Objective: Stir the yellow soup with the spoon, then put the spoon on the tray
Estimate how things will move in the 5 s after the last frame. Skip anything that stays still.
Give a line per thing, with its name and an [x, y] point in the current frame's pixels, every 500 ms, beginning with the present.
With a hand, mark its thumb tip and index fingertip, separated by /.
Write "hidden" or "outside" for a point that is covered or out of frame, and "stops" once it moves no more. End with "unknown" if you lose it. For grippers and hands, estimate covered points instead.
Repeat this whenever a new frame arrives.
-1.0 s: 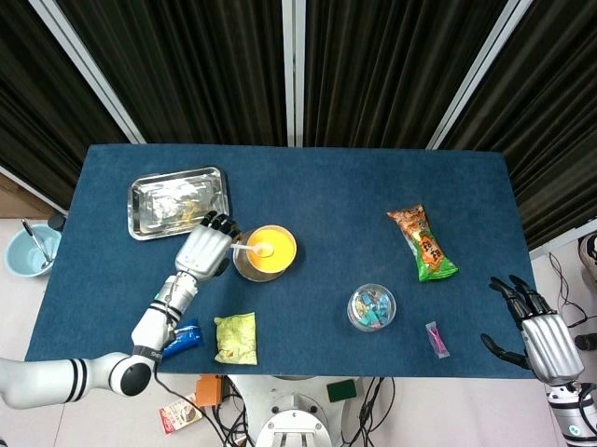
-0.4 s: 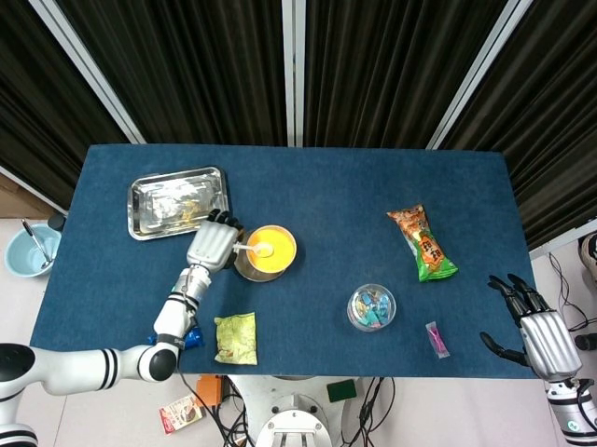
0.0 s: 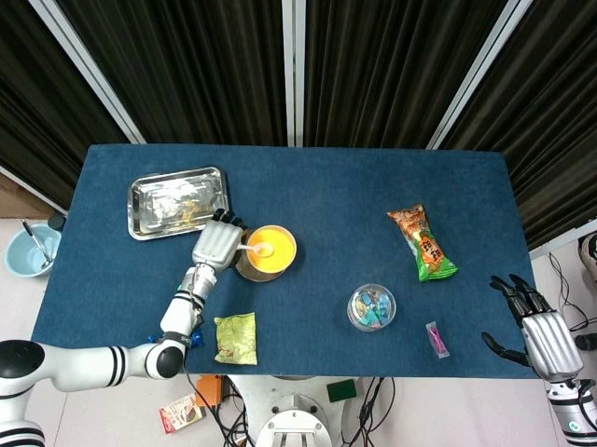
left robot hand: [237, 251]/[245, 230] [238, 250]/[244, 230] [237, 249]/[244, 229] [240, 244]/[252, 226] [249, 243]/[263, 228] [256, 244]/[269, 233] [251, 244]/[265, 231] [244, 243]/[257, 225] [243, 241]/[257, 223] [248, 244]/[262, 229] [250, 246]/[262, 230]
right robot hand: [483, 333]/[491, 284] [485, 333]/[493, 283] [485, 333]/[493, 284] [487, 334]/[495, 284] [489, 334]/[498, 285] [490, 334]/[499, 285] stops

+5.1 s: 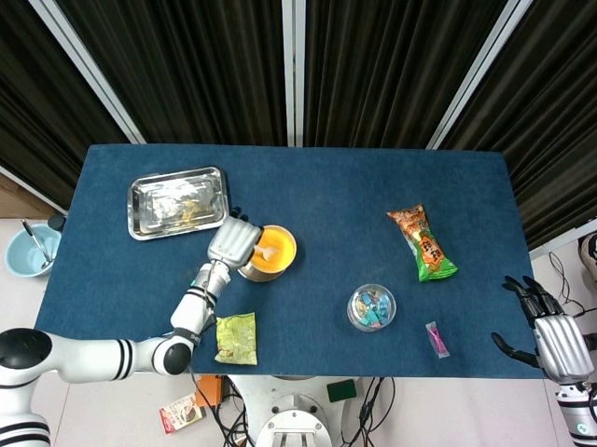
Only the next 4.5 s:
white plastic spoon: [258, 250] [254, 242] [251, 239] [255, 244] [259, 245] [252, 243] [246, 234] [220, 214] [178, 208] [175, 215]
left robot hand: [250, 247]/[262, 230] [244, 241]/[254, 223] [243, 238]/[255, 220] [256, 240]/[271, 229] [260, 241]/[274, 229] [252, 238]/[266, 226] [242, 232]/[252, 218] [211, 216]/[215, 198] [167, 212]/[166, 196] [152, 220]/[149, 188]

